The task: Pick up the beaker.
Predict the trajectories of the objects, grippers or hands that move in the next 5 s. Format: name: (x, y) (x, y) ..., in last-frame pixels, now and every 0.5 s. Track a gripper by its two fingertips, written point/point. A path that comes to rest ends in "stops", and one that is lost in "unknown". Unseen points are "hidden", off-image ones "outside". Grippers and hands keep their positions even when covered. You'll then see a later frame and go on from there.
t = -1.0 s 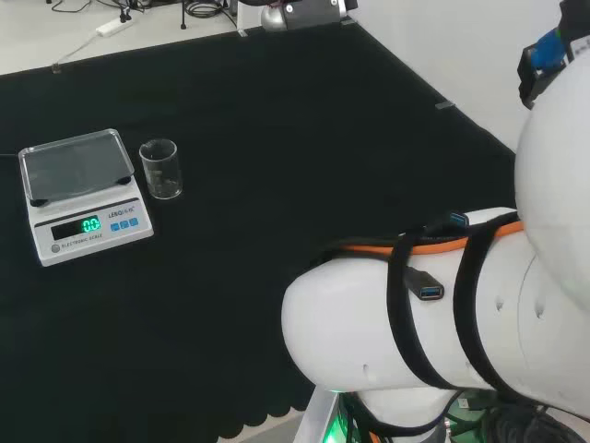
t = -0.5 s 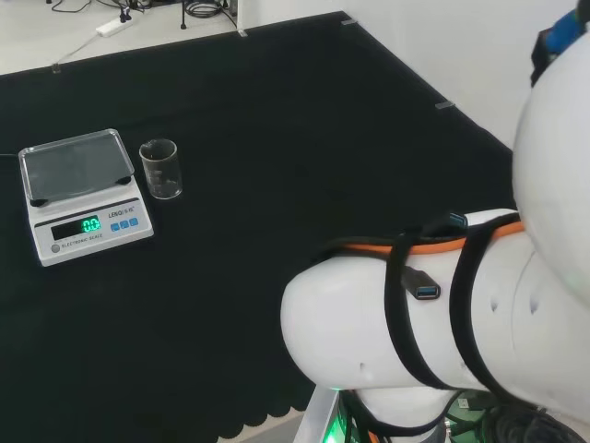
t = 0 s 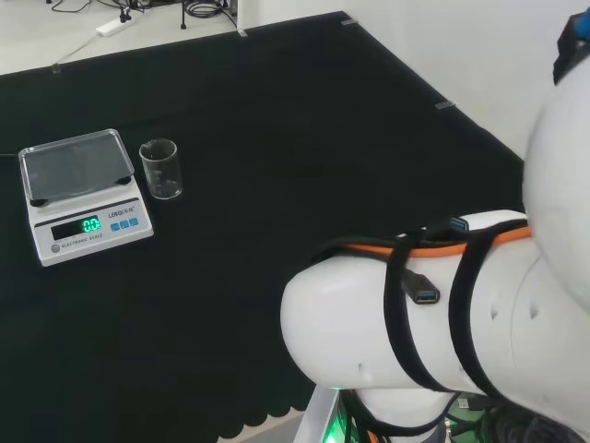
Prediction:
robot gripper: outside (207, 49)/(218, 56) (177, 59)/(188, 66) (148, 69)/(158, 75) (124, 84)/(135, 90) (125, 118)/(136, 124) (127, 142)/(138, 147) (126, 160)/(137, 164) (130, 170)/(141, 173) (139, 180)/(151, 182) (149, 185)/(161, 188)

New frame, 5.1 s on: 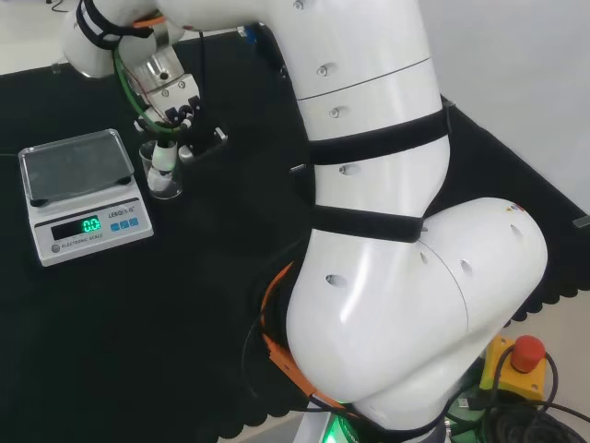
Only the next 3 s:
clear glass beaker: (161, 169) (161, 169) (161, 169) (161, 169) (161, 171) (159, 167) (157, 150)
robot gripper: (151, 186)/(163, 189) (151, 192)/(163, 195) (149, 191)/(161, 193) (150, 188)/(164, 190) (151, 189)/(166, 189) (151, 186)/(166, 186) (149, 168)/(163, 168)

